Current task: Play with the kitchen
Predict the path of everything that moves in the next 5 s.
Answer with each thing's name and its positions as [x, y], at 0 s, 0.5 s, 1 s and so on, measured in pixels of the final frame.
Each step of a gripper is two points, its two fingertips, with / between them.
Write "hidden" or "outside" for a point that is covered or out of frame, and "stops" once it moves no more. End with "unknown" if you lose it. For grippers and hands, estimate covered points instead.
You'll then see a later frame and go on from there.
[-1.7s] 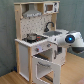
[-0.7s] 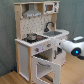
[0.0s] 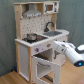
gripper: [56, 40]/[63, 41] [57, 41]/[64, 41] [58, 44]/[66, 43] [57, 48]/[64, 46] [54, 46]/[61, 44] [53, 44]/[60, 42] [53, 44]/[59, 42] [55, 45]/[60, 44] [57, 42]/[62, 41] [58, 38]/[63, 37] [58, 34]/[64, 33]

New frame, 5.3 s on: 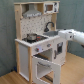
gripper: [58, 30]/[64, 30] [59, 26]/[65, 25] [60, 22]/[65, 21] [60, 19]/[66, 17] [58, 16]/[64, 15] [56, 14]/[61, 13] [54, 13]/[59, 12] [53, 12]/[57, 12] [52, 12]/[56, 11] [50, 10]/[54, 10] [48, 10]/[52, 9]

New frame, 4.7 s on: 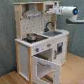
white toy microwave door: [51, 8] [51, 8] [51, 8] [51, 8] [51, 8] [51, 8] [51, 8] [52, 8] [53, 8] [54, 8] [54, 8]
gripper: [49, 10]/[54, 9] [47, 10]/[52, 9] [46, 10]/[51, 9] [45, 11]/[49, 10] [43, 10]/[48, 9] [44, 10]/[47, 9] [46, 9]/[46, 9] [48, 9]/[48, 9] [49, 9]/[49, 9] [51, 9]/[51, 9] [51, 8]/[51, 8]

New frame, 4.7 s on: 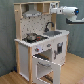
gripper: [51, 9]/[51, 9] [50, 8]/[52, 8] [50, 7]/[54, 6] [51, 0]/outside outside outside outside outside outside outside outside

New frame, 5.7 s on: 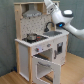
gripper: outside/[52, 1] outside/[52, 3] outside/[53, 5] outside/[54, 6] outside/[54, 7] [51, 1]/[51, 8] [50, 1]/[50, 8] [49, 5]/[49, 5] [47, 6]/[47, 6] [44, 7]/[44, 7] [45, 6]/[45, 6]

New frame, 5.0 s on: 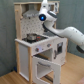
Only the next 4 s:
white toy microwave door: [52, 8] [53, 8] [54, 8] [56, 8] [58, 8] [60, 8] [62, 9] [64, 9] [65, 8]
gripper: [45, 6]/[45, 6] [45, 7]/[45, 7] [49, 6]/[49, 6] [53, 7]/[53, 7] [56, 7]/[56, 7] [60, 7]/[60, 7] [63, 6]/[63, 6] [66, 7]/[66, 7] [68, 6]/[68, 6]

